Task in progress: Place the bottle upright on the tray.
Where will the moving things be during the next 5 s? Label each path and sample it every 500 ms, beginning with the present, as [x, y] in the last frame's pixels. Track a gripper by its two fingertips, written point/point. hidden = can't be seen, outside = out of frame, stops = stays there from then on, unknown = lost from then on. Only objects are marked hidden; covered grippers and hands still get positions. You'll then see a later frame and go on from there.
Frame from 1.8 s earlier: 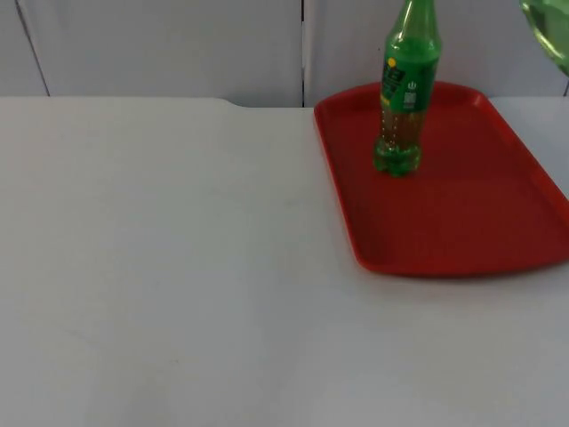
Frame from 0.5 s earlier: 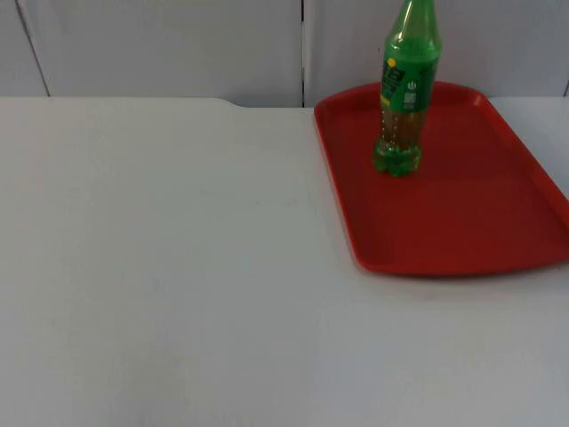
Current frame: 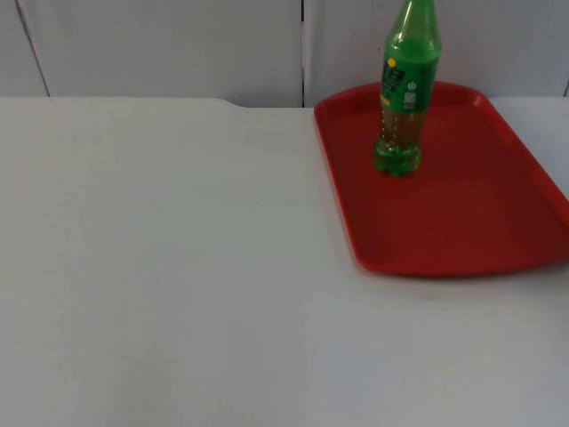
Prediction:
green plastic soda bottle: hidden hidden hidden hidden hidden hidden hidden [522, 26] [495, 41] [489, 56] [491, 56]
black robot gripper: outside outside outside outside outside outside outside [503, 0]/[547, 0] [476, 10]/[518, 9] [473, 27]/[514, 24] [473, 26]/[515, 24]

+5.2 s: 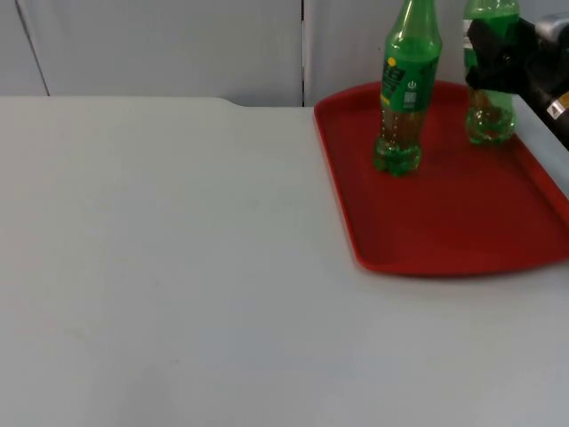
green plastic soda bottle: [492, 54] [490, 59] [488, 61] [493, 65] stops
black robot gripper: [474, 25]/[517, 22] [473, 27]/[517, 26] [465, 33]/[518, 32] [457, 42]/[522, 41] [452, 77]/[525, 73] [472, 95]/[545, 89] [506, 107]/[562, 103] [545, 91]/[567, 89] outside outside outside

